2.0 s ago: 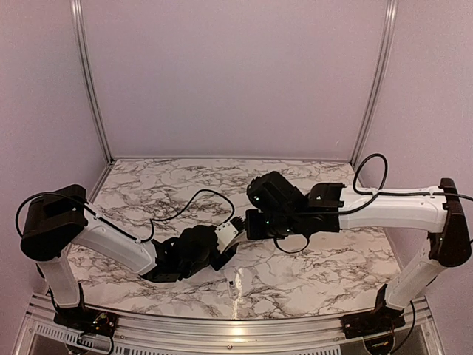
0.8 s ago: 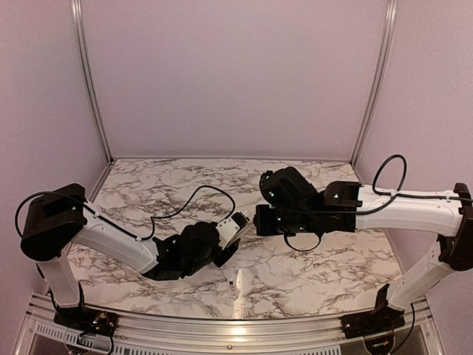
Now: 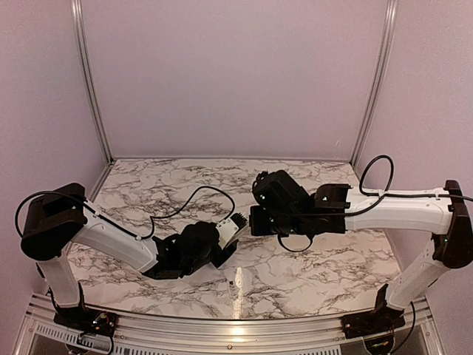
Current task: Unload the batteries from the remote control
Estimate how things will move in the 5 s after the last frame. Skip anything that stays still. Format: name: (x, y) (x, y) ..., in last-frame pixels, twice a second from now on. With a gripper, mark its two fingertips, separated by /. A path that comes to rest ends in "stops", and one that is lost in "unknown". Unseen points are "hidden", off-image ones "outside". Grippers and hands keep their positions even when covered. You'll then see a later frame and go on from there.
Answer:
robot's left gripper: (224, 229)/(236, 241) (223, 230)/(234, 242) (220, 230)/(231, 242) (224, 236)/(235, 248) (227, 236)/(237, 249) stops
robot's right gripper: (252, 219)/(256, 219) (249, 221)/(253, 220) (245, 222)/(248, 221) (253, 229)/(257, 229) (257, 229)/(260, 229) (259, 229)/(262, 229) (257, 232)/(260, 232) (256, 234)/(259, 234) (254, 235)/(258, 235) (252, 237)/(255, 237) (252, 238)/(254, 238)

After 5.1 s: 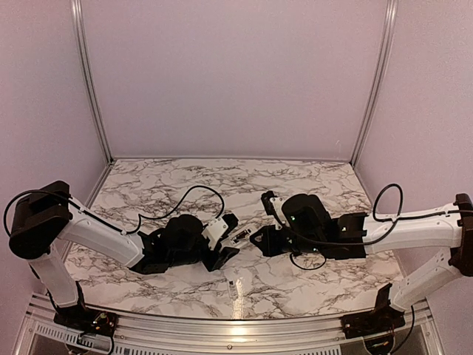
white remote control: (236, 240) (236, 240) (236, 240) (237, 241) (241, 245) (243, 244) (245, 240) (245, 240) (245, 238) (246, 233) (248, 231)
thin clear screwdriver: (255, 238) (259, 236) (259, 236) (259, 236) (262, 237) (263, 237) (261, 237) (259, 237) (260, 235) (261, 229) (264, 223)
small black battery: (240, 234) (240, 234) (240, 235) (241, 237) (245, 239) (247, 238) (249, 235) (248, 234) (249, 233) (250, 228) (251, 225)
small black battery: (242, 237) (242, 237) (242, 237) (243, 238) (247, 241) (248, 240) (250, 236) (250, 235) (250, 234) (252, 229) (253, 227)
robot's left gripper: (228, 239)/(237, 251) (228, 239)/(237, 251) (227, 239)/(237, 251) (229, 241)/(239, 252) (233, 246)/(243, 255) (235, 247)/(246, 255) (238, 244)/(249, 250) (237, 243)/(249, 250) (237, 242)/(249, 249) (240, 236)/(252, 243) (240, 233)/(252, 240)
robot's right gripper: (252, 238)/(255, 238) (256, 234)/(259, 234) (255, 235)/(258, 235) (256, 235)/(259, 235) (258, 237)/(261, 237) (259, 237)/(262, 237) (258, 237)/(261, 237) (255, 238)/(258, 237) (255, 237)/(258, 237) (257, 228)/(261, 228) (262, 223)/(266, 222)

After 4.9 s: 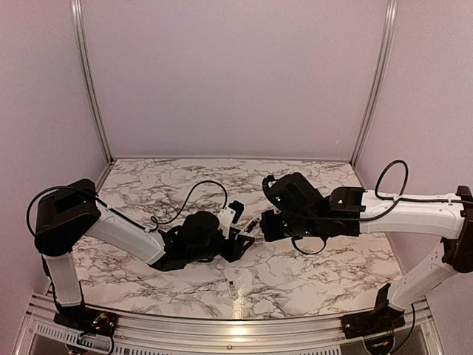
white remote control: (248, 231) (248, 233) (251, 232) (255, 237) (245, 239) (234, 241) (227, 242) (225, 241) (224, 243) (224, 245) (222, 249)
thin clear screwdriver: (264, 223) (263, 223) hidden hidden hidden hidden (261, 214) (250, 231) (246, 230) (245, 232) (245, 234)
small black battery: (251, 225) (252, 227) (253, 227) (256, 231) (250, 228) (244, 225) (240, 223) stops
small black battery: (253, 226) (253, 229) (255, 229) (257, 234) (248, 236) (238, 239) (231, 241) (230, 242) (229, 244) (228, 245) (227, 250)
robot's left gripper: (240, 233)/(252, 240) (241, 234)/(253, 243) (244, 234)/(256, 242) (247, 240)/(258, 247) (247, 239)/(258, 247) (232, 238)/(241, 251) (216, 239)/(223, 255) (215, 236)/(222, 253) (214, 236)/(221, 253) (213, 238)/(219, 255) (213, 241)/(218, 258)
robot's right gripper: (261, 224)/(265, 223) (260, 224)/(264, 223) (261, 221)/(264, 220) (260, 213)/(264, 212) (264, 210)/(267, 209) (275, 196)/(278, 195) (262, 213)/(264, 211) (249, 231)/(250, 228) (244, 235)/(245, 232) stops

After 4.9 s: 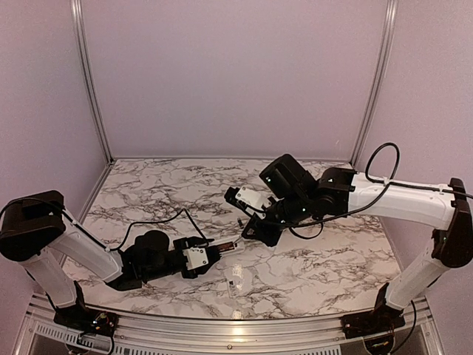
white remote control: (222, 248) (222, 256) (222, 263) (220, 267) (220, 266) (220, 267) (220, 269) (223, 270) (224, 271) (225, 270) (223, 273)
thin clear screwdriver: (245, 233) (245, 242) (243, 247) (241, 252) (241, 252) (241, 253) (241, 255) (240, 256) (238, 258) (245, 255) (242, 259)
small black battery: (227, 249) (226, 258) (225, 265) (223, 270) (223, 269) (223, 270) (223, 271) (225, 272) stops
robot's left gripper: (213, 241)/(218, 258) (214, 247)/(218, 264) (213, 255)/(215, 272) (212, 257)/(214, 275) (212, 257)/(214, 274) (212, 258)/(214, 275) (213, 259)/(214, 277) (215, 260)/(217, 278) stops
robot's right gripper: (244, 236)/(246, 233) (244, 243)/(246, 240) (241, 252)/(242, 249) (240, 255)/(241, 252) (240, 253)/(241, 251) (239, 255)/(240, 252) (241, 256)/(242, 253) (239, 258)/(240, 256) (236, 261)/(236, 258) (244, 258)/(245, 255) (241, 263)/(242, 260)

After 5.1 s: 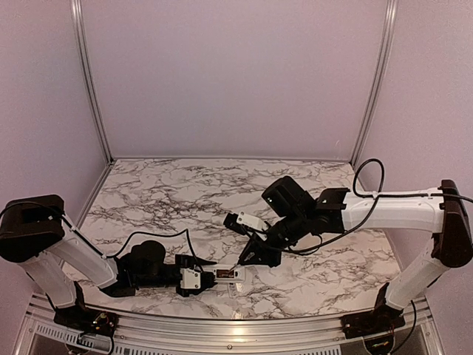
white remote control: (222, 274) (221, 268) (217, 262) (214, 258) (214, 257) (215, 256) (216, 256) (218, 255) (219, 255) (217, 248) (217, 247)
thin clear screwdriver: (242, 260) (236, 258) (232, 250) (232, 246) (231, 244) (238, 244) (241, 245) (243, 246) (247, 247) (256, 264) (256, 263)
small black battery: (225, 276) (223, 271) (220, 263) (220, 259) (221, 258) (225, 258) (227, 258) (230, 259) (232, 260) (256, 268) (262, 266)
robot's left gripper: (215, 263)/(216, 281) (212, 260)/(214, 277) (208, 253)/(211, 270) (207, 249)/(211, 266) (206, 248)/(210, 265) (206, 247)/(210, 264) (207, 247)/(211, 263) (209, 247)/(213, 263) (209, 246)/(214, 262) (208, 241)/(213, 257) (208, 240)/(213, 256)
robot's right gripper: (240, 264)/(241, 261) (234, 261)/(235, 258) (232, 254)/(233, 251) (232, 248)/(234, 246) (231, 246)/(233, 245) (237, 246)/(239, 245) (240, 245)/(242, 244) (242, 248)/(244, 247) (245, 250)/(247, 248) (255, 265)/(257, 263) (255, 263)/(257, 262)

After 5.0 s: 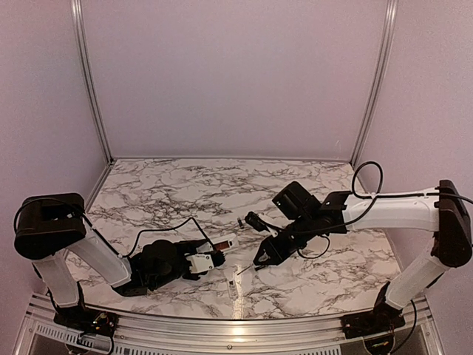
white remote control: (217, 247) (222, 236) (224, 217) (208, 222) (197, 236) stops
thin clear screwdriver: (256, 263) (269, 233) (291, 217) (291, 223) hidden hidden (282, 243) (278, 238) stops
robot's left gripper: (208, 240)/(213, 256) (210, 233)/(217, 248) (213, 211)/(226, 222) (196, 225)/(211, 229) (187, 242)/(202, 243) (188, 242)/(203, 241) (182, 241)/(210, 239) (181, 239)/(209, 236) (176, 224)/(205, 223) (136, 189)/(167, 184) (98, 182)/(128, 177)
robot's right gripper: (255, 263)/(257, 262) (266, 235)/(268, 233) (291, 215)/(294, 214) (290, 221)/(293, 221) (288, 225)/(291, 224) (286, 231)/(289, 231) (284, 234)/(287, 233) (280, 237)/(289, 235) (273, 230)/(289, 226) (278, 188)/(306, 182) (322, 171)/(351, 173)

